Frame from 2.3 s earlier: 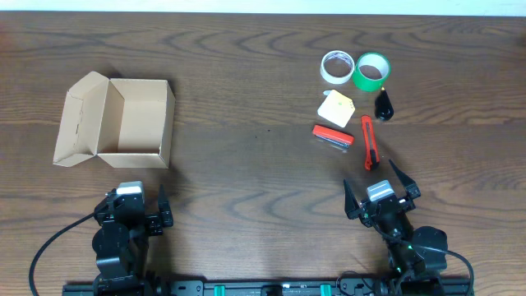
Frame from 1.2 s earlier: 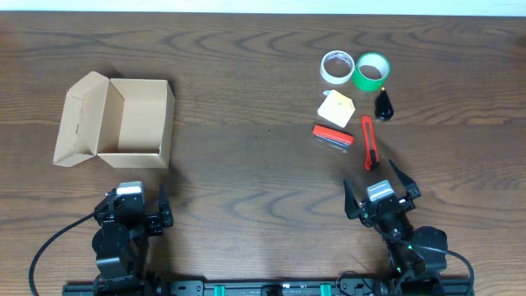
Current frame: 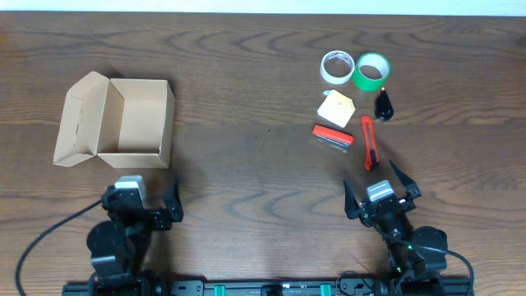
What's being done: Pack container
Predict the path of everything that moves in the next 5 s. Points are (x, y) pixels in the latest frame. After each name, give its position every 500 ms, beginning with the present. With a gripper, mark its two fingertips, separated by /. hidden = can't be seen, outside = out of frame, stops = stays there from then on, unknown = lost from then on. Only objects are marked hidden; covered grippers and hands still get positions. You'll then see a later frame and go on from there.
open cardboard box: (116, 121) (116, 121) (116, 121) (116, 121) (209, 106) (248, 102) (255, 99) (256, 106) stops
robot's left gripper: (134, 180)/(174, 179) (118, 134)/(163, 135) (133, 126)/(172, 126) (165, 131)/(172, 132) (221, 143)/(221, 143) (244, 148)/(244, 149) (247, 144)/(247, 145) (243, 124)/(250, 161) (217, 127)/(246, 158) (192, 156)/(228, 186) (179, 171)/(216, 204)

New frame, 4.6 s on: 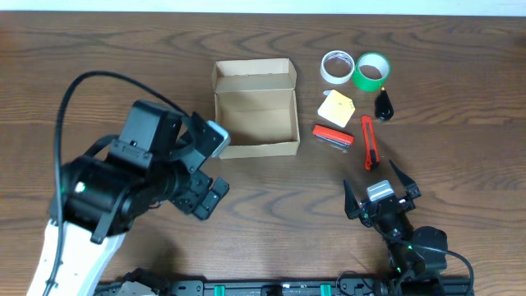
green tape roll: (372, 72) (372, 72) (372, 72) (372, 72) (372, 72) (372, 72) (372, 72) (372, 72) (372, 72) (374, 62) (377, 51)
robot's left gripper: (190, 159)/(226, 190) (177, 174)/(215, 207) stops
robot's right gripper: (347, 181)/(388, 161) (347, 181)/(388, 161) (347, 181)/(388, 161) (338, 184)/(379, 163) (343, 176)/(377, 166) (355, 117)/(394, 114) (362, 58)/(399, 53) (359, 48)/(392, 45) (365, 53)/(398, 50) (378, 67)/(392, 66) (390, 61)/(390, 61)

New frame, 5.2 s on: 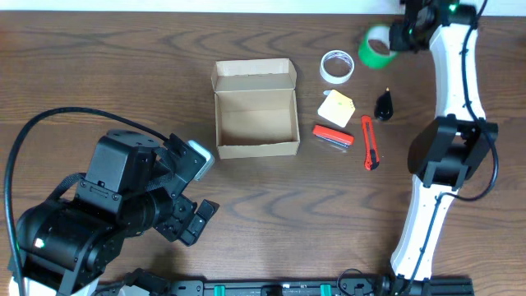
green tape roll: (378, 46) (316, 74) (254, 101) (243, 110) (242, 114) (240, 116) (241, 118) (244, 121) stops
robot's right gripper: (397, 39)/(397, 39) (303, 46)/(303, 46) (259, 90)/(259, 90) (264, 103)/(264, 103) (260, 109)/(260, 109) (258, 112)/(258, 112) (252, 113)/(262, 115) (244, 116)/(263, 119) (271, 53)/(295, 53) (320, 57)/(343, 53) (319, 72)/(341, 66)

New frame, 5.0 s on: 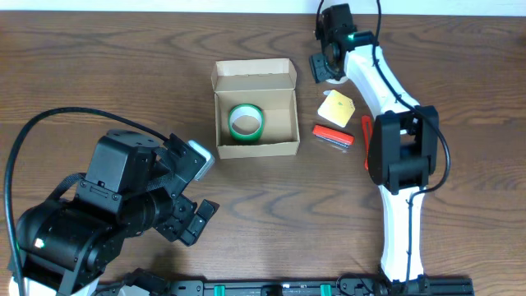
white tape roll: (337, 67) (339, 67) (340, 67) (310, 69) (253, 98) (247, 118) stops
robot's right gripper: (319, 72)/(341, 66) (323, 74)/(329, 72) (327, 69)/(327, 69) (301, 34)/(301, 34) (237, 99)/(237, 99) (232, 124)/(232, 124) (228, 121)/(228, 121) (227, 123)/(232, 121) (224, 121)/(241, 112) (318, 48)/(343, 45) (377, 73)/(411, 80)

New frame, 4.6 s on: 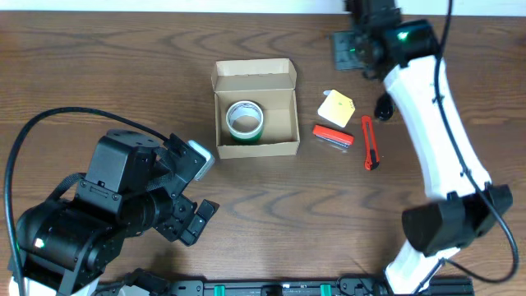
red stapler: (333, 136) (333, 136) (333, 136) (333, 136) (333, 136) (333, 136) (334, 134) (328, 122) (304, 94) (293, 109) (285, 120)
robot's right gripper: (339, 51)/(364, 50) (377, 77)/(416, 85) (370, 88)/(406, 95) (309, 113)/(336, 99) (317, 135)/(340, 123) (321, 143)/(342, 133) (330, 138)/(335, 136) (331, 106)/(336, 105) (284, 99)/(290, 98) (276, 116)/(282, 115) (281, 116)/(287, 116)

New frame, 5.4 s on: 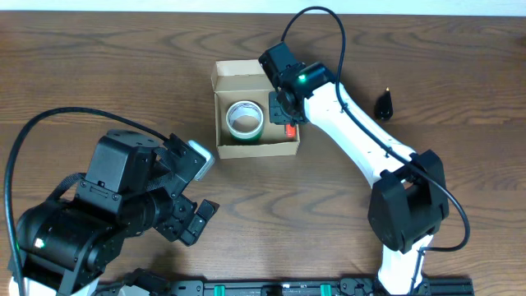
black teardrop-shaped correction tape: (384, 105) (384, 105) (384, 105) (384, 105) (384, 105) (384, 105) (383, 105) (381, 104) (379, 104) (354, 89) (323, 70)
robot's right gripper: (286, 114)/(292, 114) (287, 114)/(292, 114) (284, 114)/(290, 114) (277, 115)/(295, 114) (289, 65)/(334, 63) (351, 68)/(391, 80) (370, 93)/(404, 110) (368, 100)/(397, 111) (370, 102)/(387, 109) (371, 103)/(385, 109) (361, 73)/(376, 79)

